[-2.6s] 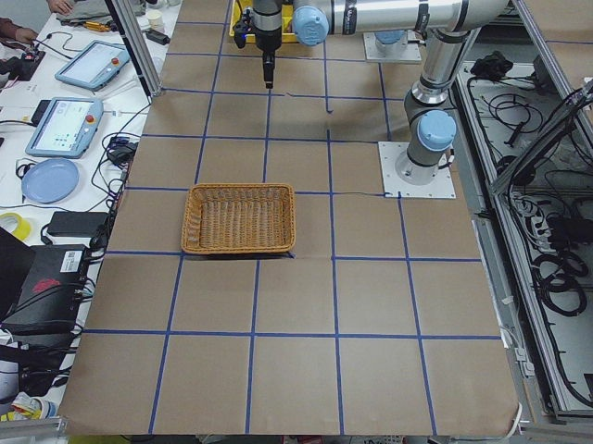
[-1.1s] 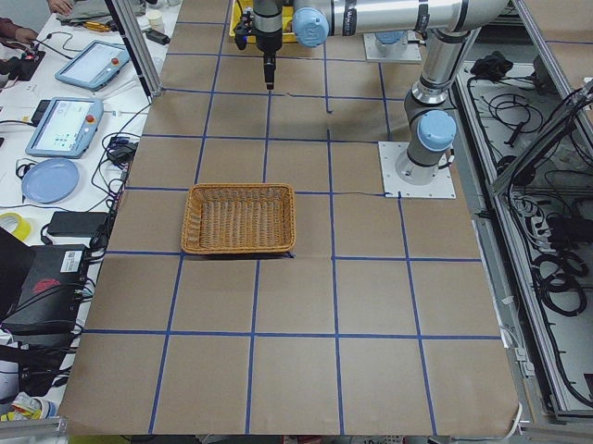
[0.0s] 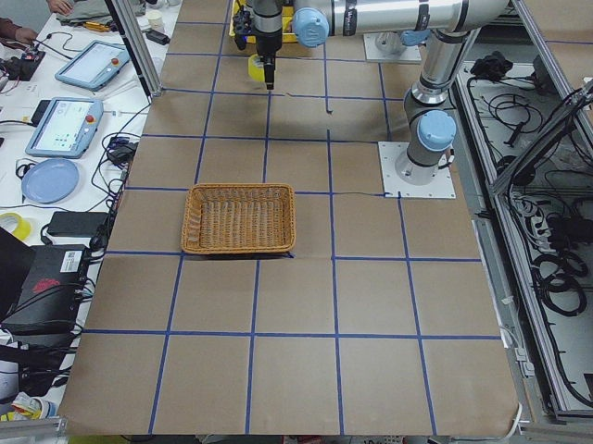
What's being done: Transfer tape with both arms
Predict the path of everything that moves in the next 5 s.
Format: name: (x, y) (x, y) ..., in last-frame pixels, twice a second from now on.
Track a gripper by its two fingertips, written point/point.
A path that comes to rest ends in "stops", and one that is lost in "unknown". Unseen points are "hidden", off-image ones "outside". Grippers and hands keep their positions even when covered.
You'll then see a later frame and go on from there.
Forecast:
yellow tape roll: (261, 68) (264, 78) (266, 88) stops
right gripper: (270, 90)/(270, 83) (270, 90)/(270, 84) (270, 91)/(270, 84) (272, 87)/(272, 81) (275, 82)/(275, 77) (275, 82)/(275, 76) (272, 89)/(272, 83) (267, 96)/(268, 89) (263, 101)/(264, 94) stops
left gripper: (260, 68)/(260, 62) (262, 76)/(262, 70) (264, 85)/(264, 79) outside outside outside outside outside outside outside outside

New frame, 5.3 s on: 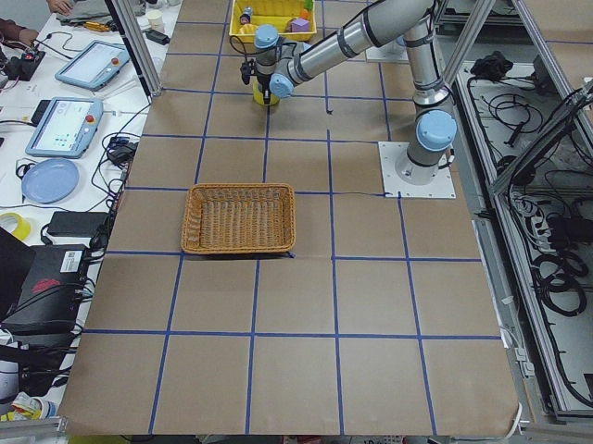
yellow tape roll: (267, 92) (264, 98) (262, 112) (260, 143) (258, 174) (255, 198) (251, 212) stops
right gripper: (266, 104)/(266, 98) (262, 111)/(263, 105) (258, 125)/(259, 118) (255, 158)/(256, 151) (251, 190)/(253, 183) (247, 215)/(249, 207) (241, 228)/(244, 220) (233, 214)/(236, 206) (232, 184)/(233, 177) (245, 146)/(246, 139) (258, 107)/(258, 100)

